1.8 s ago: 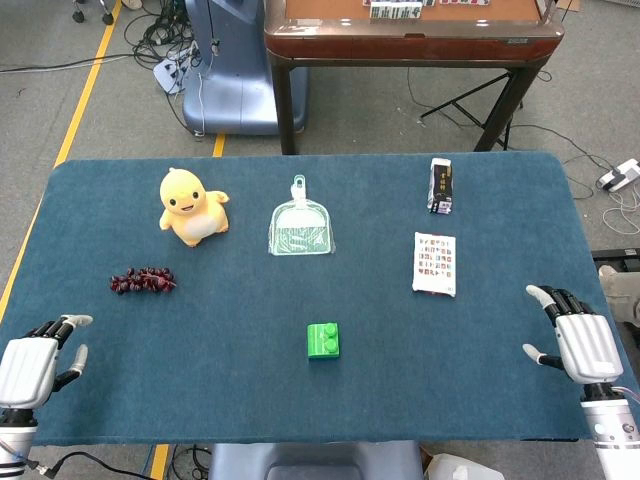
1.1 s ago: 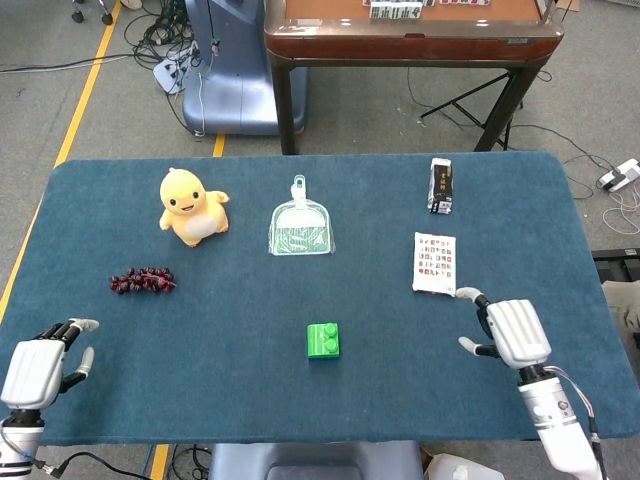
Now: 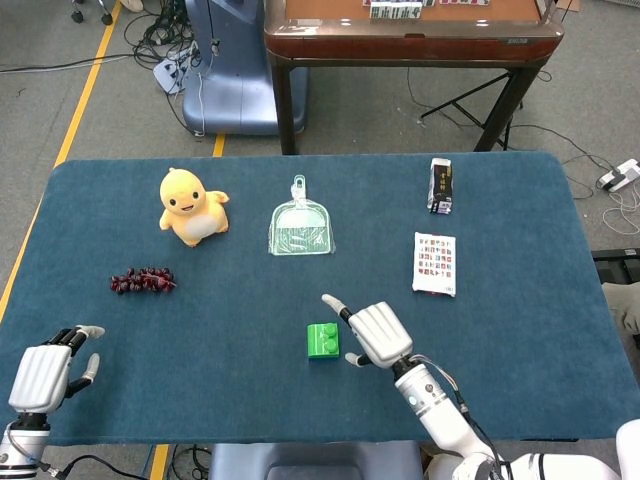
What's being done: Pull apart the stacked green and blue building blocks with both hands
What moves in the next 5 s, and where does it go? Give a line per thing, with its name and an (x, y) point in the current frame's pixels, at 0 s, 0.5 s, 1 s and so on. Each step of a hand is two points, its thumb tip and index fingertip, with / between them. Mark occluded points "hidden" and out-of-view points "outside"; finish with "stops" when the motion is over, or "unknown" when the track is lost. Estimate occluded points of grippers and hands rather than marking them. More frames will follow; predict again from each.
left robot hand: (96, 355)/(103, 332) (98, 357)/(105, 334) (99, 358)/(106, 335) (100, 360)/(107, 337) (100, 361)/(108, 338) (101, 360)/(108, 337) (102, 361)/(109, 338) stops
right robot hand: (347, 356)/(323, 297) (336, 362)/(309, 299) (332, 360)/(305, 298) (333, 354)/(309, 293) (339, 347)/(317, 286) (349, 340)/(330, 290) (350, 342)/(328, 295) (348, 343)/(324, 299) (345, 344)/(322, 303) (343, 347)/(321, 308) (343, 349)/(323, 314)

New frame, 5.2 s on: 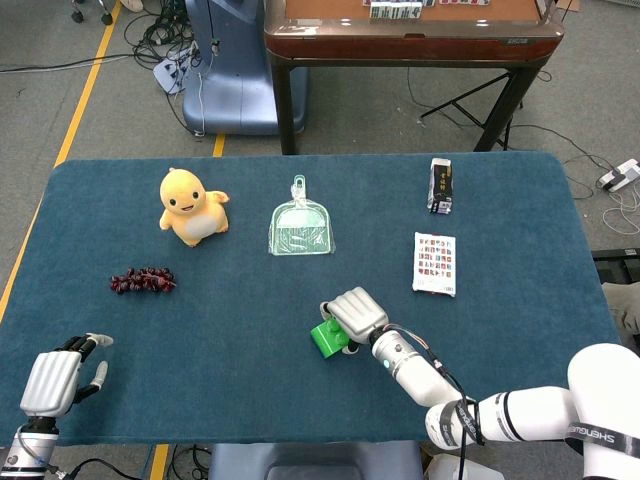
green building block: (330, 337) (349, 317) (376, 288) (377, 270) (347, 263) (318, 264) (304, 267) (295, 265) (289, 265) (283, 267) (283, 267)
blue building block: (328, 342) (344, 321) (367, 292) (364, 273) (333, 266) (303, 267) (289, 270) (280, 268) (274, 268) (269, 270) (268, 271)
left robot hand: (105, 363)/(112, 342) (108, 352)/(117, 331) (141, 331)/(146, 291) (189, 308)/(193, 250) (235, 303)/(241, 237) (249, 302)/(255, 242) (256, 297)/(260, 240) (261, 296)/(263, 239) (270, 297)/(271, 240) (271, 294)/(271, 246) (272, 295)/(270, 247)
right robot hand: (343, 349)/(325, 317) (360, 332)/(346, 296) (387, 307)/(377, 266) (387, 292)/(379, 246) (358, 286)/(350, 239) (329, 287)/(321, 239) (314, 290)/(306, 241) (305, 288)/(298, 240) (298, 288)/(292, 240) (292, 290)/(286, 242) (292, 290)/(286, 242)

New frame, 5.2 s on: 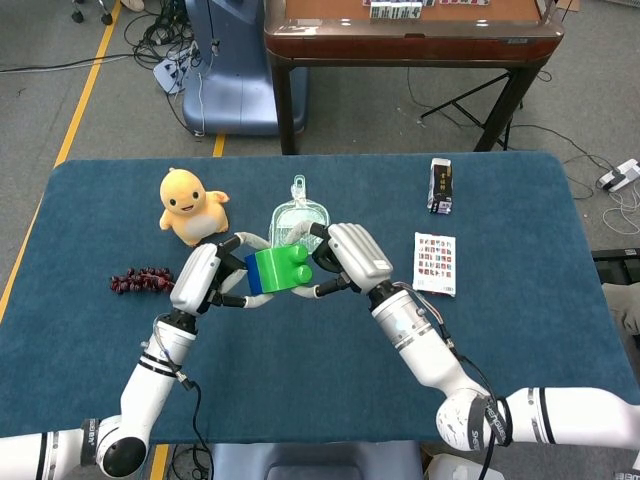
green building block: (283, 267) (283, 267) (287, 264) (304, 261) (337, 260) (362, 272) (365, 260) (356, 268) (347, 279) stops
blue building block: (268, 271) (270, 272) (270, 273) (270, 278) (273, 287) (278, 295) (315, 323) (336, 345) (349, 360) stops
left robot hand: (272, 295)/(269, 247) (272, 296)/(268, 247) (271, 298)/(266, 249) (271, 302)/(267, 254) (273, 310)/(275, 265) (277, 316)/(283, 275) (274, 314)/(281, 267) (224, 314)/(219, 258) (157, 329)/(142, 264) (82, 384)/(69, 318) (60, 396)/(43, 332)
right robot hand: (292, 290)/(286, 242) (293, 290)/(288, 241) (296, 287)/(291, 238) (312, 283)/(308, 235) (344, 282)/(341, 237) (369, 290)/(367, 252) (381, 290)/(377, 236) (424, 298)/(423, 254) (477, 312)/(480, 283) (531, 339)/(536, 310) (553, 350)/(562, 320)

